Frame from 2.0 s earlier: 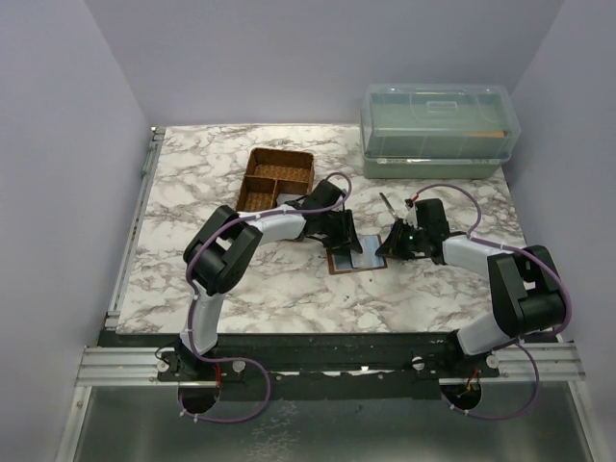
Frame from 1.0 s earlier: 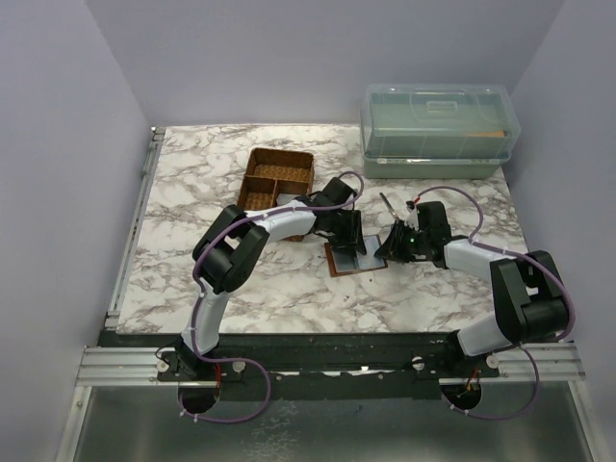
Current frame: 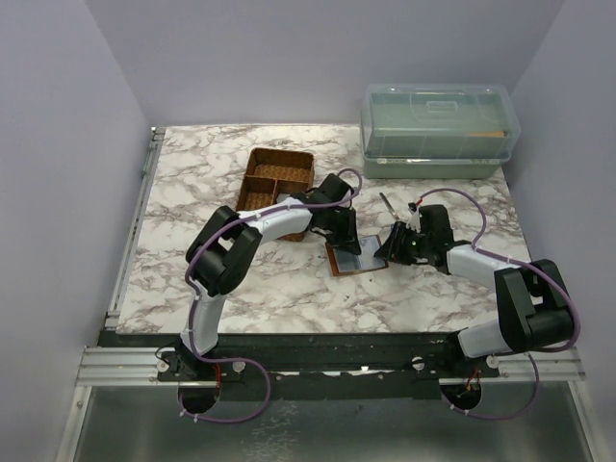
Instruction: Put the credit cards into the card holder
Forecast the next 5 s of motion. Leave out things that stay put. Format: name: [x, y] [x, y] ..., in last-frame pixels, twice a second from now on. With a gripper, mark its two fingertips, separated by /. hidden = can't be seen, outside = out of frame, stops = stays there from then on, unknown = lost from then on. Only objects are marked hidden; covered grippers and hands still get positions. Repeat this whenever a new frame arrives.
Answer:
robot's left gripper: [359, 253]/[360, 252] [357, 257]/[357, 257] [356, 257]/[356, 257] [356, 257]/[356, 257] [356, 257]/[356, 257] [357, 257]/[357, 257] [357, 257]/[357, 257] [357, 257]/[357, 257] [346, 248]/[351, 247] [295, 207]/[305, 203] [280, 210]/[296, 201]
robot's right gripper: [376, 254]/[382, 256] [373, 253]/[379, 255] [372, 253]/[378, 256] [372, 252]/[380, 255] [373, 253]/[382, 257] [372, 256]/[378, 258] [372, 256]/[381, 259] [370, 258]/[375, 260] [357, 255]/[364, 257] [333, 255]/[344, 255] [364, 256]/[380, 257]

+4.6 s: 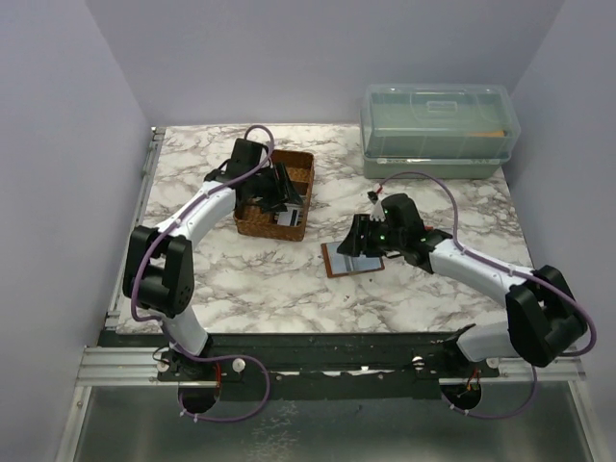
brown woven divided basket: [275, 193] [275, 193] [275, 193] [276, 193] [278, 193] [277, 193] [277, 193] [281, 190] [291, 191] stops
grey credit card with black stripe: [290, 200] [290, 200] [290, 200] [291, 200] [293, 198] [292, 200] [290, 201] [285, 202] [292, 201] [291, 197] [278, 191]
grey credit card with black stripe: [288, 217] [288, 217] [288, 217] [288, 215] [290, 212] [285, 215] [282, 217] [270, 214] [269, 209] stops
robot's left gripper: [288, 208]/[302, 202] [282, 209]/[298, 201] [275, 198]/[291, 180] [282, 201]/[294, 184] [283, 201]/[293, 186] [281, 207]/[286, 190] [278, 206]/[280, 201] [277, 202]/[280, 199] [287, 196]/[289, 196] [289, 184]/[289, 184] [272, 180]/[272, 180]
robot's right gripper: [339, 249]/[351, 249] [364, 256]/[380, 258] [366, 260]/[382, 262] [365, 259]/[381, 260] [362, 261]/[378, 261] [361, 261]/[376, 261] [361, 260]/[376, 260] [361, 260]/[376, 260] [361, 263]/[377, 263] stops

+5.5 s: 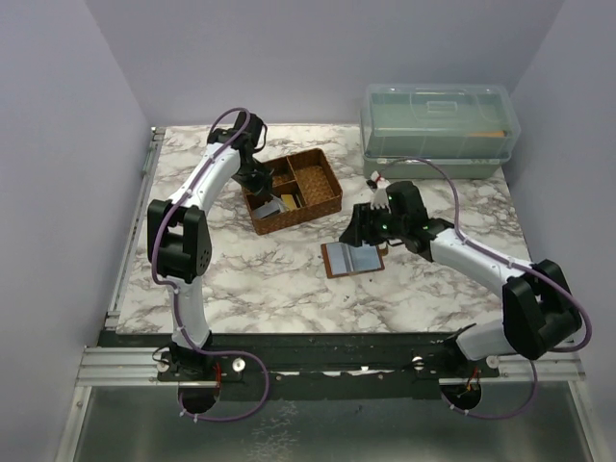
grey credit card with black stripe: [276, 201] [273, 200] [270, 200] [282, 190] [286, 192] [288, 194] [288, 194] [288, 195] [288, 196] [292, 200] [309, 227]
grey credit card with black stripe: [269, 209] [269, 209] [269, 209] [282, 201] [289, 200] [293, 201] [293, 201] [293, 202] [291, 200] [285, 193] [278, 182]
robot's left gripper: [269, 194]/[269, 194] [263, 198]/[263, 198] [264, 198]/[264, 198] [249, 193]/[267, 172] [268, 180]/[285, 175] [284, 173]/[291, 171] [291, 174]/[295, 173] [295, 177]/[299, 175] [299, 176]/[299, 176] [294, 170]/[294, 170] [284, 163]/[284, 163]
robot's right gripper: [339, 239]/[353, 236] [290, 208]/[302, 200] [275, 205]/[279, 201] [289, 194]/[289, 194] [300, 186]/[300, 186] [298, 193]/[298, 193] [298, 193]/[298, 193] [298, 194]/[298, 194] [297, 193]/[297, 193] [291, 189]/[292, 187] [291, 187]/[298, 182]

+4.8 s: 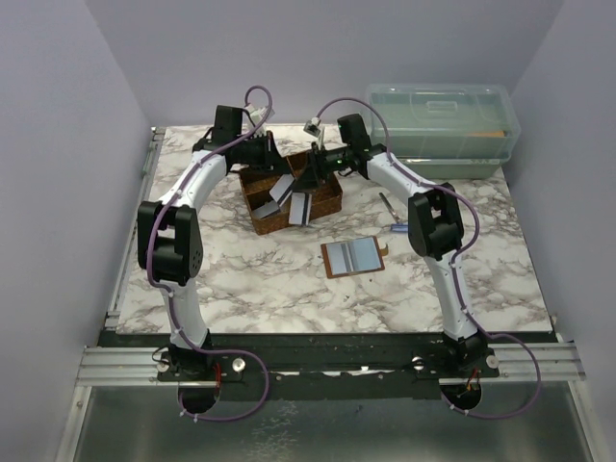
grey credit card with black stripe: [300, 209] [319, 248] [319, 248] [319, 248] [319, 248] [318, 249] [314, 249] [314, 249] [313, 246] [323, 249] [331, 236]
grey credit card with black stripe: [282, 190] [274, 175] [278, 185] [280, 193] [281, 198] [282, 200] [282, 199] [280, 197] hidden hidden hidden
robot's left gripper: [290, 170]/[290, 170] [275, 152]/[275, 152] [280, 164]/[280, 164] [282, 179]/[282, 179] [284, 181]/[284, 181] [284, 184]/[284, 184] [283, 185]/[288, 183] [262, 174]/[280, 170] [296, 227]/[310, 223] [304, 236]/[315, 231] [315, 235]/[321, 231]
robot's right gripper: [291, 190]/[295, 184] [296, 174]/[308, 171] [319, 204]/[336, 206] [319, 224]/[331, 228] [321, 231]/[330, 235] [322, 235]/[329, 238] [324, 237]/[324, 237] [324, 237]/[324, 237] [323, 230]/[323, 230] [333, 232]/[333, 232] [340, 216]/[340, 216]

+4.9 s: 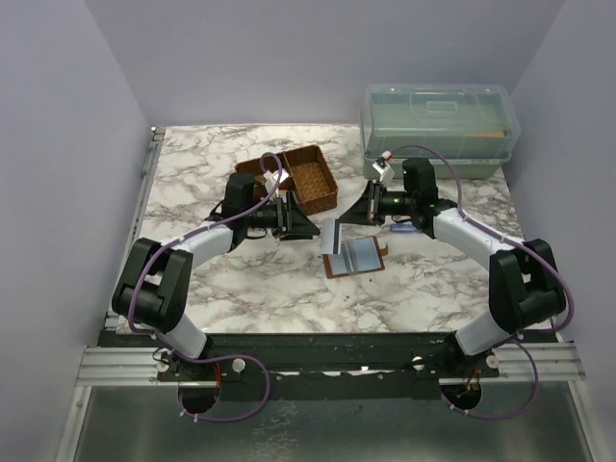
grey credit card with black stripe: [331, 237] [329, 232] [338, 230] [357, 225] [370, 226] [376, 227] [379, 228] [381, 228] [383, 229] [373, 231] [350, 239]
robot's left gripper: [313, 235]/[320, 231] [328, 235]/[329, 234] [334, 231]/[334, 231] [359, 229]/[359, 229] [371, 227]/[371, 227] [376, 233]/[376, 233] [379, 233]/[379, 233] [381, 231]/[382, 230] [380, 230]/[380, 229] [375, 234]/[375, 234] [347, 245]/[347, 245]
robot's right gripper: [340, 220]/[340, 220] [340, 214]/[340, 214] [347, 225]/[354, 229] [361, 236]/[368, 243] [388, 227]/[392, 236] [387, 231]/[389, 238] [389, 228]/[392, 232] [387, 230]/[387, 230] [388, 230]/[388, 230] [388, 234]/[389, 235] [386, 242]/[396, 247]

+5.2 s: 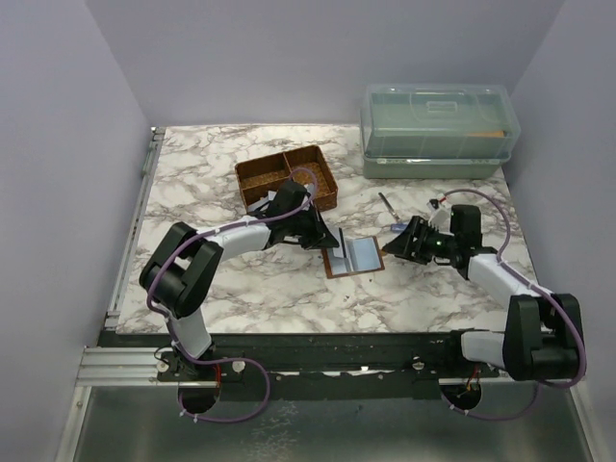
grey credit card with black stripe: [337, 244] [340, 254] [344, 255] [344, 258] [346, 260] [348, 257] [351, 254] [355, 253] [358, 254] stops
robot's left gripper: [338, 245]/[338, 245] [339, 254]/[339, 254] [345, 256]/[345, 256] [345, 260]/[345, 260] [346, 262]/[346, 262] [349, 256]/[349, 256] [350, 253]/[350, 253] [355, 254]/[355, 254] [350, 257]/[356, 255] [352, 260]/[363, 259] [352, 258]/[363, 257]
robot's right gripper: [383, 248]/[393, 253] [374, 247]/[377, 249] stops

